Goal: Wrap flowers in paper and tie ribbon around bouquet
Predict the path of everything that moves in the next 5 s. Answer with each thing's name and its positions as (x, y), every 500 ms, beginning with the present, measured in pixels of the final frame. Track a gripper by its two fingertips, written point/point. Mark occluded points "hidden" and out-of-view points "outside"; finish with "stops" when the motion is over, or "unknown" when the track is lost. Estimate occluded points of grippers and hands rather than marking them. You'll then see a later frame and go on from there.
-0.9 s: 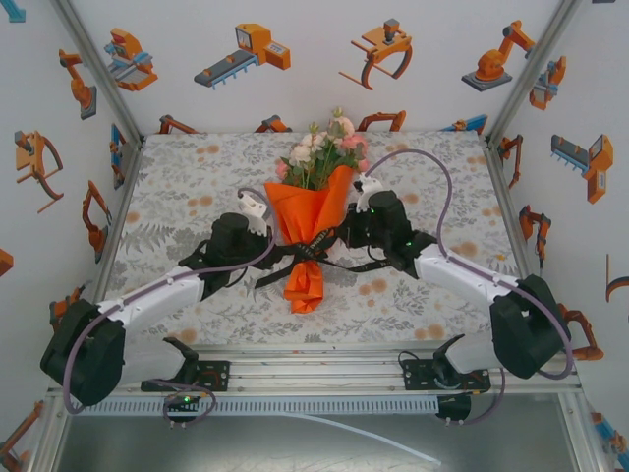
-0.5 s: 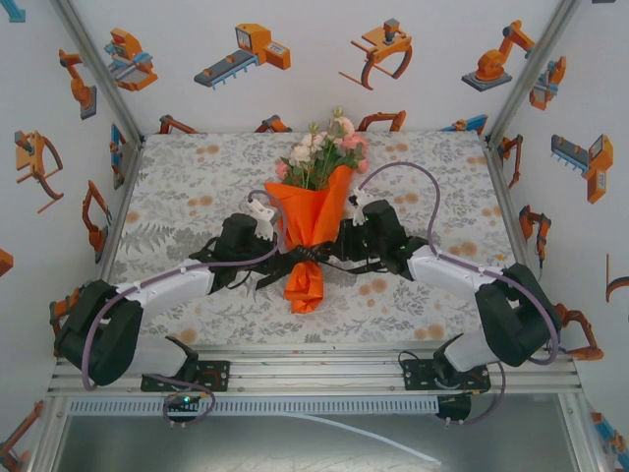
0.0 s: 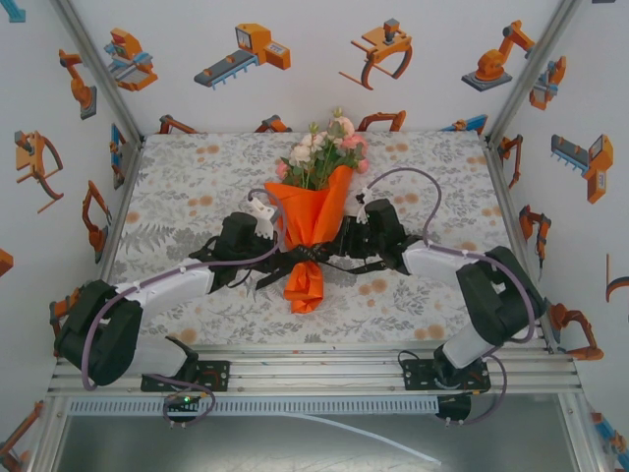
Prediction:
black ribbon: (311, 259) (311, 259) (312, 259) (312, 259) (312, 259) (310, 259) (306, 261) (302, 261) (300, 262) (302, 268) (305, 268)
robot's left gripper: (284, 245)/(284, 245) (258, 239)/(270, 238) (247, 266)/(254, 251) (251, 269)/(256, 257) (253, 270)/(257, 262) (250, 255)/(250, 255) (228, 242)/(228, 242) (219, 242)/(219, 242) (212, 256)/(212, 256) (217, 268)/(217, 268) (211, 247)/(219, 237)
robot's right gripper: (333, 235)/(344, 236) (334, 228)/(334, 228) (334, 227)/(334, 227) (334, 225)/(334, 225) (334, 225)/(334, 225) (337, 221)/(337, 221) (358, 225)/(358, 225) (353, 220)/(353, 220) (383, 242)/(383, 242) (396, 252)/(396, 252) (388, 224)/(399, 228)

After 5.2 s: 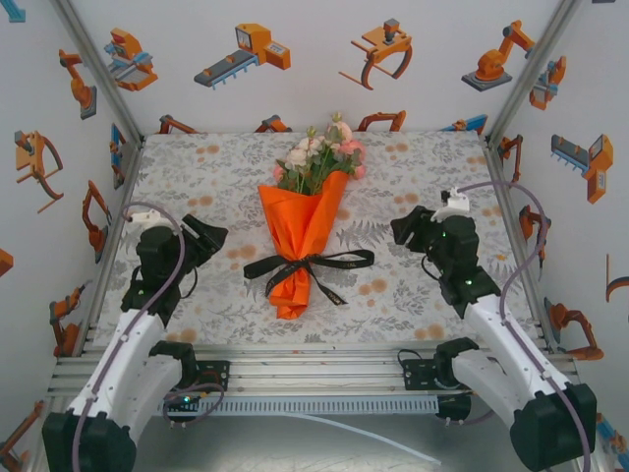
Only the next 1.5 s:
robot's left gripper: (193, 230)/(207, 220) (156, 250)/(191, 237) (166, 231)/(199, 224) (172, 223)/(204, 218)
robot's right gripper: (405, 210)/(421, 214) (436, 231)/(471, 240) (429, 226)/(462, 232) (430, 220)/(463, 226)

